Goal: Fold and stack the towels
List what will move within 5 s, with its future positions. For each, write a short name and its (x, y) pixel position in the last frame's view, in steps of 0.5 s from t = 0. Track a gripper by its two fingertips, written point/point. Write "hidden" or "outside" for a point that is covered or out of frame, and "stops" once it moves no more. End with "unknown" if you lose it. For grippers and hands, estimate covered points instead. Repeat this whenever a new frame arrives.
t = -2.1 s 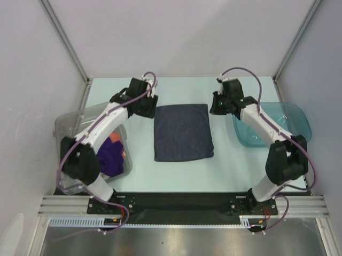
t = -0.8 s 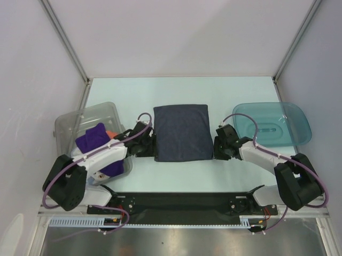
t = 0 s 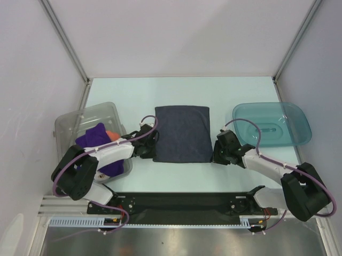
robot's left gripper: (153, 156)/(153, 156) (147, 127)/(159, 128) (154, 108)/(163, 109) (148, 107)/(156, 109) (150, 106)/(158, 109) (153, 104)/(159, 108) (158, 107)/(158, 108) (158, 108)/(158, 108) (156, 100)/(156, 100) (154, 98)/(154, 98) (150, 106)/(150, 106)
robot's right gripper: (211, 160)/(214, 161) (210, 127)/(216, 128) (210, 108)/(213, 109) (210, 108)/(210, 108) (208, 107)/(211, 107) (210, 104)/(213, 104) (208, 106)/(210, 105) (208, 108)/(208, 108) (210, 104)/(210, 104) (212, 102)/(212, 102) (212, 110)/(212, 110)

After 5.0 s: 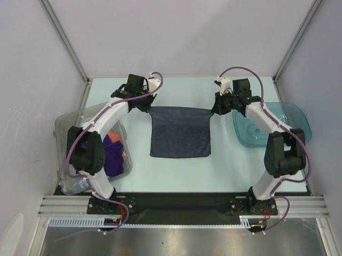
dark gray towel: (181, 132) (181, 140) stops
robot's left gripper: (150, 108)/(150, 108) (150, 128)/(150, 128) (148, 135)/(148, 135) (150, 143)/(150, 143) (145, 143)/(148, 145) (149, 138)/(157, 141) (145, 148)/(153, 150) (153, 131)/(161, 132) (149, 130)/(157, 131) (152, 142)/(160, 143) (150, 153)/(158, 153)
robot's right gripper: (213, 110)/(213, 110) (214, 131)/(214, 131) (212, 140)/(212, 140) (215, 144)/(215, 144) (214, 152)/(217, 152) (208, 144)/(209, 144) (208, 152)/(209, 153) (207, 135)/(211, 136) (208, 133)/(214, 133) (207, 139)/(215, 140) (202, 144)/(209, 146)

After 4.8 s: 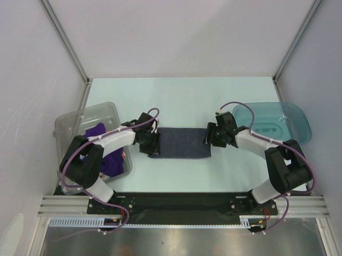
dark gray towel: (180, 142) (182, 143) (191, 142) (212, 138) (236, 133) (250, 131) (261, 130) (267, 130) stops
robot's left gripper: (152, 154)/(159, 154) (150, 153)/(158, 153) (148, 132)/(159, 132) (138, 125)/(150, 126) (136, 129)/(148, 129) (137, 129)/(149, 130) (139, 120)/(151, 121) (141, 117)/(154, 118) (140, 115)/(153, 116) (135, 112)/(149, 113) (99, 122)/(112, 114)
robot's right gripper: (204, 142)/(213, 144) (205, 146)/(206, 146) (213, 137)/(213, 137) (235, 128)/(235, 128) (265, 120)/(265, 120) (279, 121)/(279, 121) (288, 122)/(288, 122) (294, 121)/(294, 121) (295, 118)/(302, 120) (285, 122)/(289, 124) (274, 115)/(286, 121)

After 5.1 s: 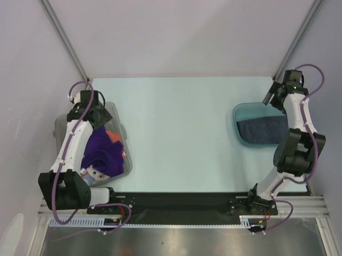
purple towel: (100, 151) (102, 153) (101, 104) (179, 130) (171, 126) (171, 126) (178, 134) (180, 140) stops
robot's left gripper: (94, 129)/(106, 120) (102, 157)/(103, 157) (108, 90)/(108, 90) (169, 127)/(176, 127) (142, 114)/(152, 111) (140, 107)/(149, 103) (145, 117)/(154, 114) (167, 118)/(176, 118) (180, 115)/(185, 116) (179, 117)/(181, 118) (175, 114)/(175, 114)
robot's right gripper: (267, 104)/(283, 112) (243, 101)/(259, 105) (241, 102)/(258, 105) (228, 109)/(244, 111) (187, 107)/(197, 106) (172, 122)/(181, 121) (187, 146)/(188, 146) (183, 153)/(189, 152) (200, 144)/(206, 144) (206, 144)/(212, 144) (206, 139)/(213, 140)

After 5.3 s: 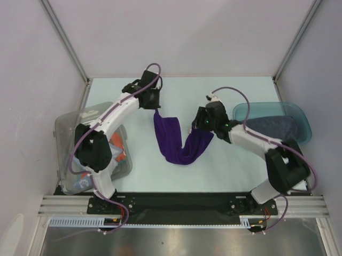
purple towel: (181, 140) (180, 140) (180, 140) (181, 140) (181, 128) (190, 109) (194, 118) (190, 123) (184, 117) (181, 117) (181, 127)
robot's left gripper: (157, 108)/(157, 108) (147, 120)/(147, 120) (148, 120)/(148, 120) (147, 120)/(147, 120) (149, 111)/(149, 111) (140, 77)/(140, 77) (144, 81)/(144, 81) (149, 69)/(149, 69) (155, 64)/(155, 64) (154, 84)/(154, 84) (155, 101)/(155, 101)
robot's right gripper: (193, 124)/(199, 125) (177, 121)/(183, 121) (174, 119)/(179, 118) (177, 118)/(177, 118) (196, 110)/(196, 110) (240, 82)/(240, 82) (251, 80)/(251, 80) (228, 56)/(228, 56) (211, 64)/(211, 64) (210, 80)/(210, 80) (209, 100)/(209, 100)

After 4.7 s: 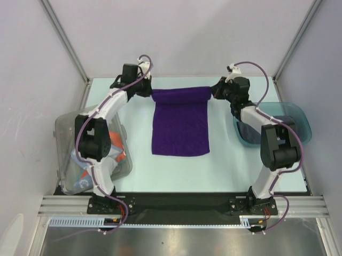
purple towel: (181, 122) (181, 129) (181, 131) stops
robot's left gripper: (153, 93)/(153, 93) (153, 111)/(153, 111) (152, 127)/(152, 127) (153, 138)/(153, 138) (153, 143)/(153, 143) (150, 140)/(156, 142) (155, 138)/(160, 139) (153, 150)/(155, 151) (151, 148)/(155, 149) (153, 100)/(159, 102) (154, 105)/(160, 107)
robot's right gripper: (210, 88)/(210, 88) (208, 114)/(208, 114) (208, 127)/(208, 127) (208, 138)/(208, 138) (207, 145)/(207, 145) (207, 143)/(211, 143) (200, 140)/(203, 140) (203, 148)/(206, 148) (205, 149)/(208, 149) (207, 121)/(212, 121) (204, 107)/(210, 106)

